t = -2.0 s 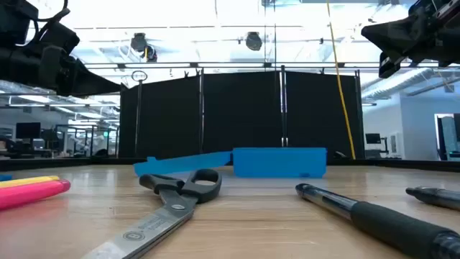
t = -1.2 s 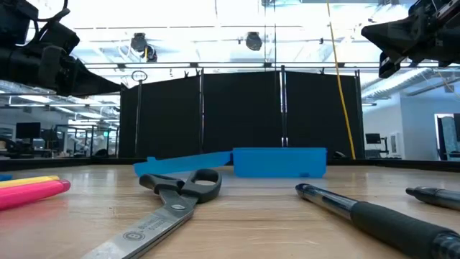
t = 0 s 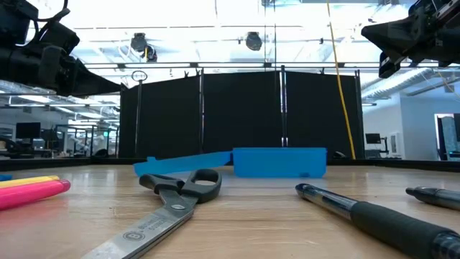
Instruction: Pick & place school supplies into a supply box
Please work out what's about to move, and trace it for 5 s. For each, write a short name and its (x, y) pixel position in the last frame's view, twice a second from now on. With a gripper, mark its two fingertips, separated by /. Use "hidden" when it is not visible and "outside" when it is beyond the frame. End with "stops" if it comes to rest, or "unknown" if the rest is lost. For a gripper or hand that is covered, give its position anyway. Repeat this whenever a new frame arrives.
robot's left gripper: (121, 88)/(120, 87) (121, 88)/(120, 87) (121, 88)/(120, 87) (121, 88)/(120, 87) (121, 88)/(121, 87) (120, 73)/(120, 71) (125, 68)/(127, 66) (126, 76)/(128, 75) (92, 93)/(94, 92) (46, 129)/(48, 129) (4, 142)/(7, 143)

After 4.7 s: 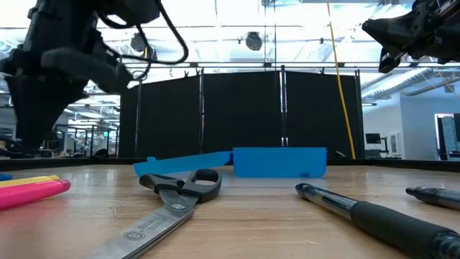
pink pen: hidden hidden hidden hidden hidden hidden hidden hidden (111, 75) (210, 113) (253, 135)
robot's left gripper: (26, 147)/(28, 148) outside outside/(1, 136) outside outside outside (4, 185)/(5, 185) (65, 134)/(66, 134) (192, 67)/(192, 66) (256, 104)/(257, 104) (260, 125)/(260, 124)

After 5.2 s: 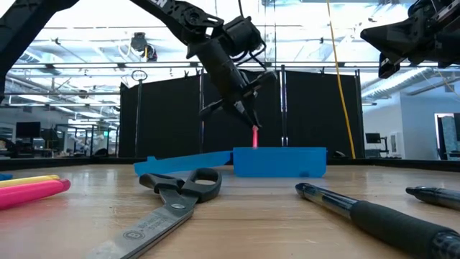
blue plastic supply box: (239, 163) (239, 163) (239, 163) (239, 163) (239, 163) (235, 160) (228, 162) stops
pink pen: (255, 139) (249, 142) (248, 154) (246, 155) (245, 155) (243, 169) (242, 173) stops
robot's left gripper: (257, 126)/(257, 126) (252, 130)/(253, 129) (252, 138)/(253, 138) (250, 138)/(250, 138) (249, 138)/(251, 138) (252, 160)/(252, 160) (250, 160)/(261, 157) (262, 117)/(273, 114) outside outside (143, 31)/(143, 31)
robot's right gripper: (361, 46)/(361, 46) (361, 46)/(361, 46) (361, 46)/(361, 46) (361, 46)/(361, 46) (361, 46)/(361, 46) (360, 46)/(360, 46) (360, 47)/(360, 47) (360, 47)/(360, 47) (360, 49)/(360, 49) (360, 49)/(360, 49) (358, 60)/(358, 60)

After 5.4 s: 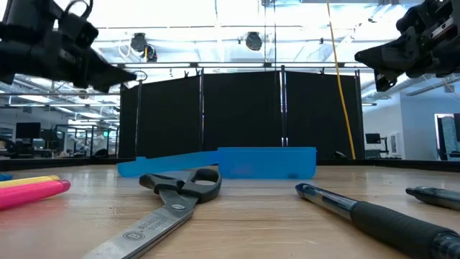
black pen: hidden hidden hidden hidden hidden hidden hidden hidden (384, 38) (352, 37) (300, 64)
robot's left gripper: (137, 76)/(137, 76) (136, 96)/(136, 96) (136, 96)/(136, 95) (137, 90)/(137, 90) (138, 83)/(138, 83) (137, 90)/(137, 90) stops
robot's right gripper: (356, 68)/(356, 68) outside outside outside outside outside outside outside (403, 65)/(403, 67) (343, 22)/(344, 24) (272, 63)/(273, 65)

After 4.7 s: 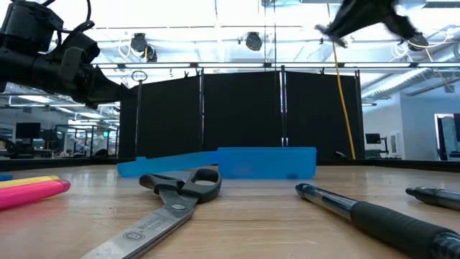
black pen: (331, 36) (279, 83) (257, 113) (254, 137) (259, 157) (262, 165) (259, 168) (257, 170) hidden hidden hidden
robot's right gripper: (321, 36)/(322, 38) (259, 93)/(260, 95) (256, 105)/(258, 106) (244, 147)/(246, 148) (254, 155)/(255, 156) (260, 167)/(263, 168) (249, 167)/(254, 168) (243, 164)/(249, 166) (246, 156)/(255, 158) (251, 162)/(251, 162) (240, 50)/(240, 50)

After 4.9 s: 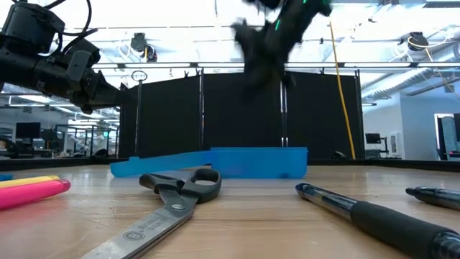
robot's left gripper: (135, 99)/(135, 99) (136, 100)/(136, 99) (146, 65)/(147, 65) (151, 101)/(151, 101) (117, 136)/(117, 136) (74, 146)/(77, 146) (17, 168)/(20, 169) (23, 169)/(53, 173) outside/(22, 177) outside/(9, 207) (24, 193)/(29, 193)
robot's right gripper: (236, 90)/(236, 90) outside (309, 52)/(309, 52) (325, 73)/(325, 73) (325, 72)/(325, 72) (326, 74)/(326, 74) (326, 77)/(326, 77) (326, 80)/(326, 80) stops

